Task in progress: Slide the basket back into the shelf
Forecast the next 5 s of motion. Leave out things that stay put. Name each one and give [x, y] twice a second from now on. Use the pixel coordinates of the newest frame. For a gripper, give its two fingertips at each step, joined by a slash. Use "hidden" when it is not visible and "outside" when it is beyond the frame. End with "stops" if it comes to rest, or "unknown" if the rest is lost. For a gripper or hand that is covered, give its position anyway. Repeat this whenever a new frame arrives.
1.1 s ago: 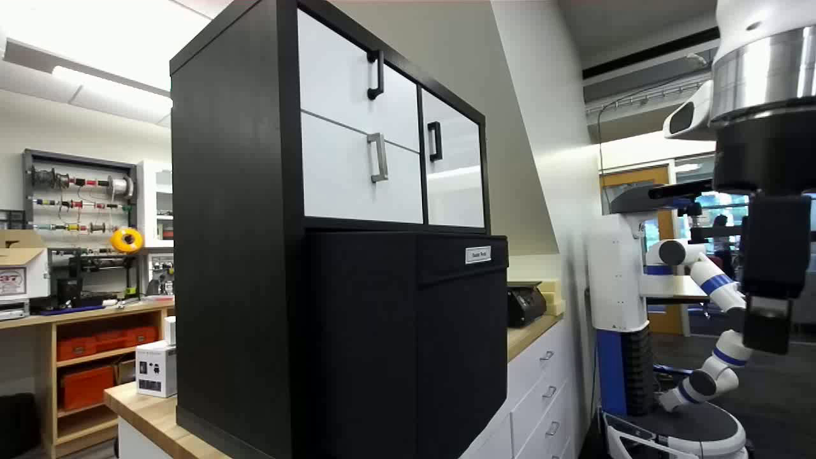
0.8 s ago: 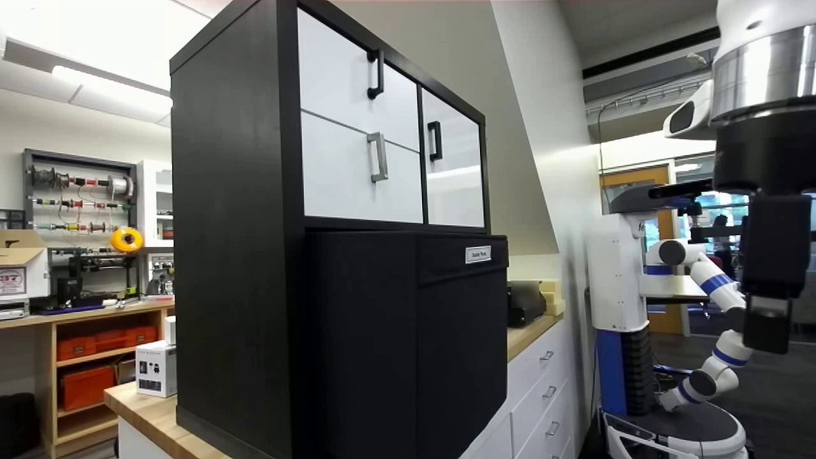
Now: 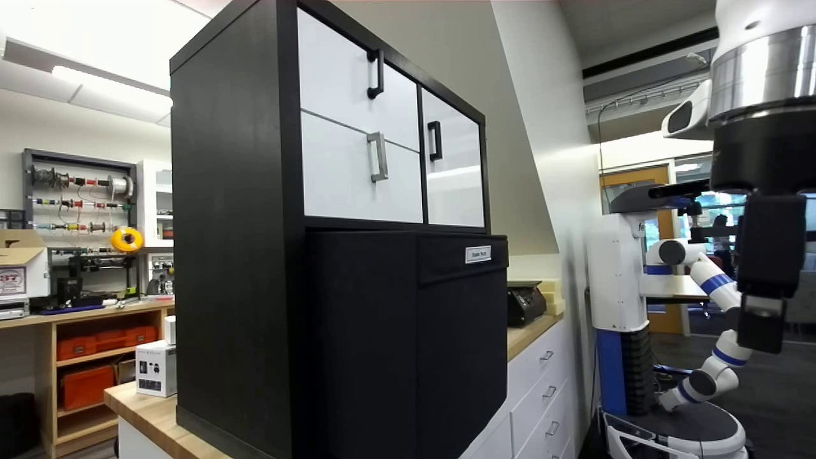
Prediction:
black fabric basket: [400, 346] [400, 346] [400, 346] [400, 346] [399, 345] [395, 343] [382, 341] [369, 341] [364, 340] [359, 339] [357, 339]
gripper: [758, 327]/[758, 348] [696, 351]/[682, 374] [612, 352]/[588, 375] [541, 349]/[514, 368] [490, 360]/[469, 375] [477, 357]/[452, 375] [453, 357]/[426, 372] [412, 359]/[397, 366] [388, 360]/[388, 360] [382, 361]/[382, 361] [388, 363]/[375, 369]

